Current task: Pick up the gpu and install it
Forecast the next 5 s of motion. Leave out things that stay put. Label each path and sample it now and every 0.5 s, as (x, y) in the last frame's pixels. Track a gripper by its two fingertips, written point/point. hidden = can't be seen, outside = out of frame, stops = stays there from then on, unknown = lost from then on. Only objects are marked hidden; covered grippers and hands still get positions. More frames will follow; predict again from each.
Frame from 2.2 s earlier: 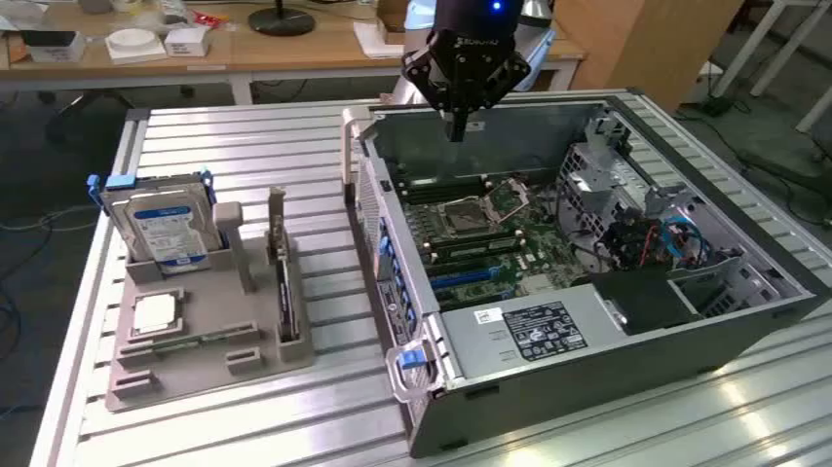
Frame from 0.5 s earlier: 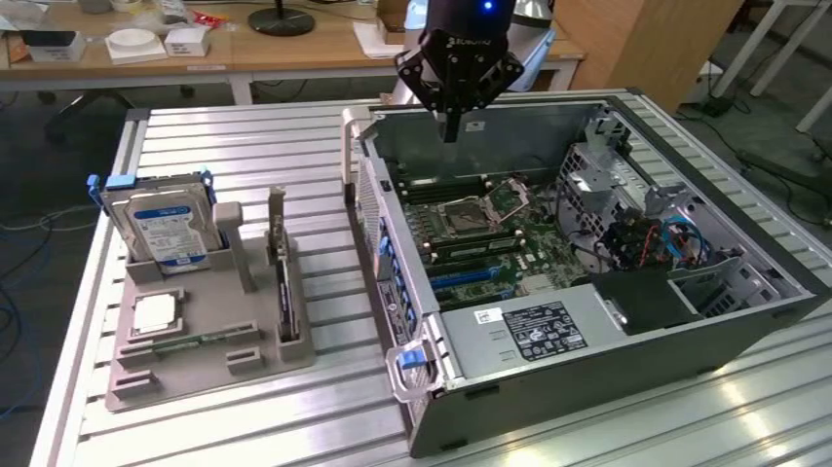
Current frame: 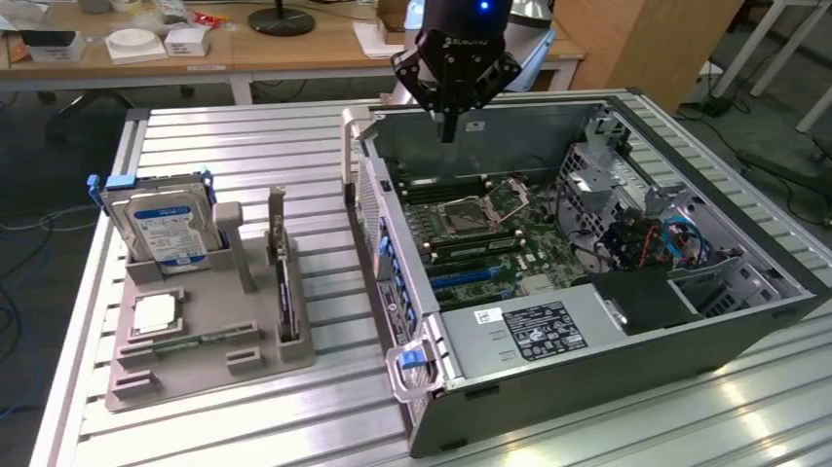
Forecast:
gripper: (443, 142)/(443, 142) (441, 142)/(441, 142) (438, 142)/(438, 142) (435, 142)/(435, 142) (433, 143)/(432, 143) (429, 143)/(429, 143) (425, 143)/(425, 143) (422, 144)/(422, 144) (418, 144)/(418, 144) stops

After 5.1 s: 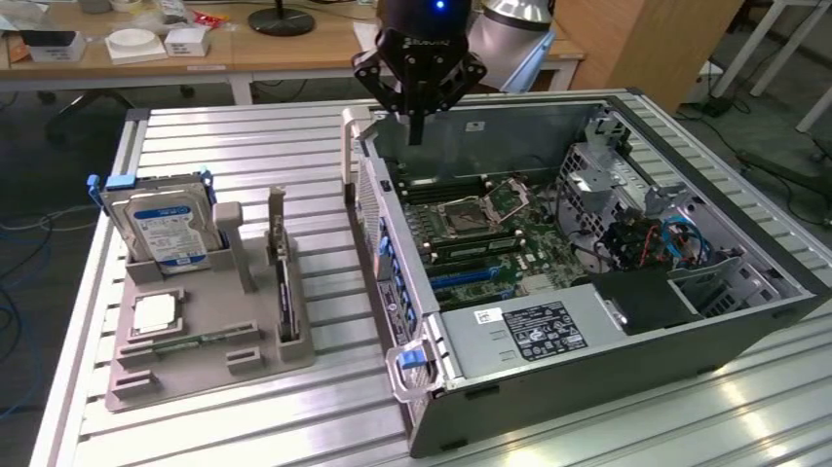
gripper: (411, 144)/(411, 145) (408, 145)/(408, 145) (404, 145)/(404, 145) (401, 145)/(401, 145) (397, 146)/(397, 146) (394, 146)/(393, 146) (390, 147)/(390, 147) (387, 147)/(387, 147) (384, 147)/(384, 147) stops

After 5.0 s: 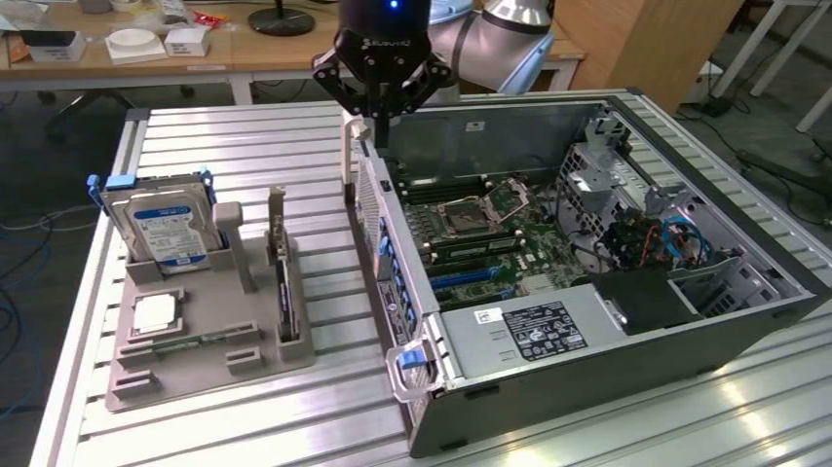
gripper: (379, 148)/(378, 148) (376, 148)/(375, 148) (373, 148)/(372, 148) (370, 149)/(370, 149) (367, 149)/(366, 149) (363, 149)/(363, 149) (360, 149)/(360, 149) (357, 150)/(356, 150) (353, 150)/(353, 150) (349, 151)/(349, 151) (346, 151)/(345, 151)

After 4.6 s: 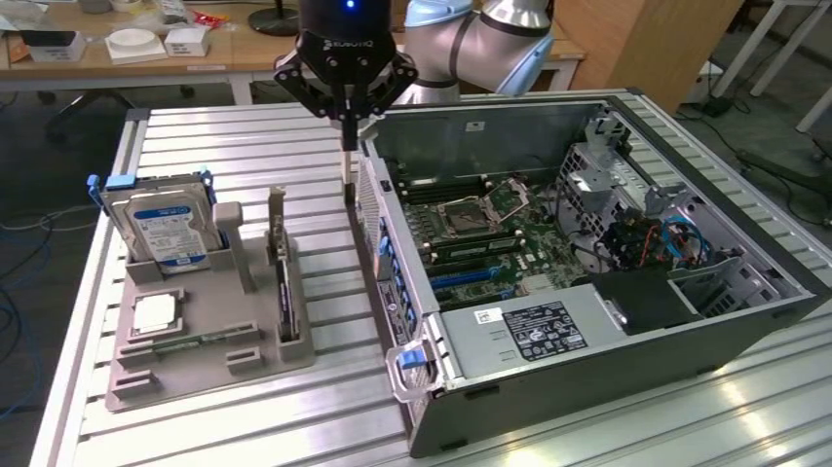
gripper: (349, 151)/(349, 151) (345, 151)/(345, 151) (341, 151)/(341, 151) (338, 152)/(337, 152) (334, 152)/(334, 152) (330, 152)/(330, 153) (327, 153)/(326, 153) (323, 153)/(322, 153) (319, 154)/(319, 154) (315, 154)/(315, 154) (311, 154)/(311, 154)

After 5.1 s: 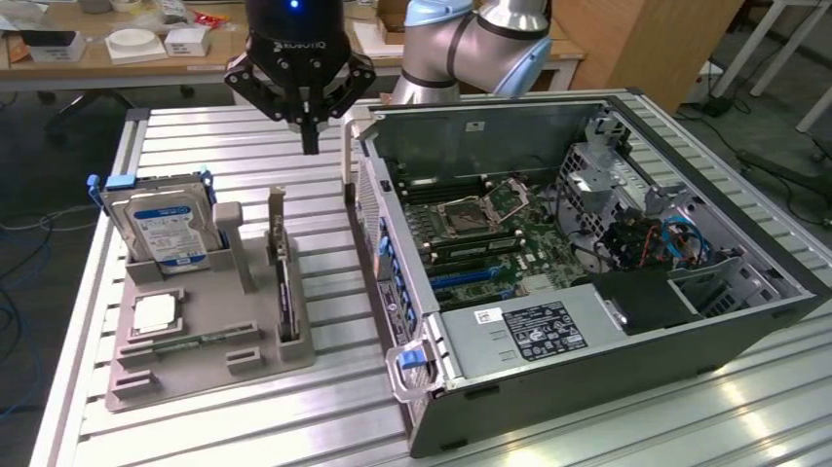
gripper: (311, 155)/(310, 155) (307, 155)/(307, 155) (303, 155)/(303, 155) (299, 156)/(299, 156) (295, 156)/(295, 156) (291, 157)/(291, 157) (288, 157)/(288, 157) (285, 157)/(285, 157) (280, 158)/(280, 158) (276, 158)/(276, 158) (272, 159)/(271, 159)

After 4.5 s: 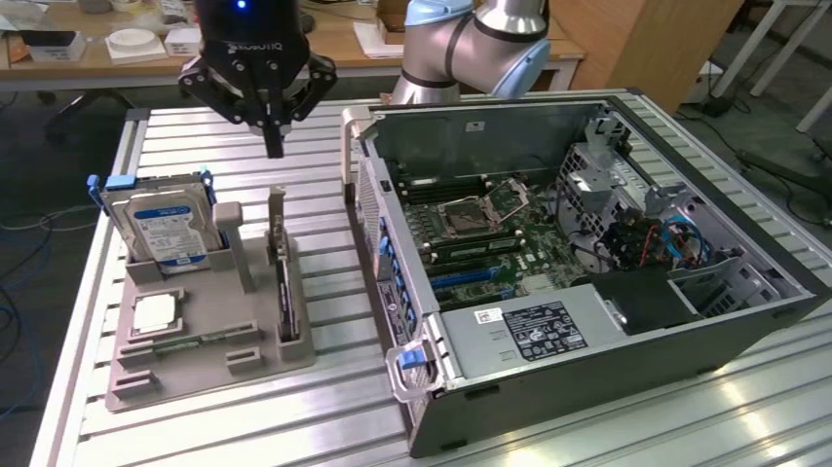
gripper: (276, 158)/(276, 158) (272, 159)/(271, 159) (270, 159)/(269, 159) (269, 159)/(269, 159) (269, 159)/(269, 159) (273, 161)/(266, 161) (284, 162)/(254, 164) (285, 162)/(252, 165) (284, 163)/(250, 167) (282, 167)/(249, 172) (282, 172)/(249, 177)

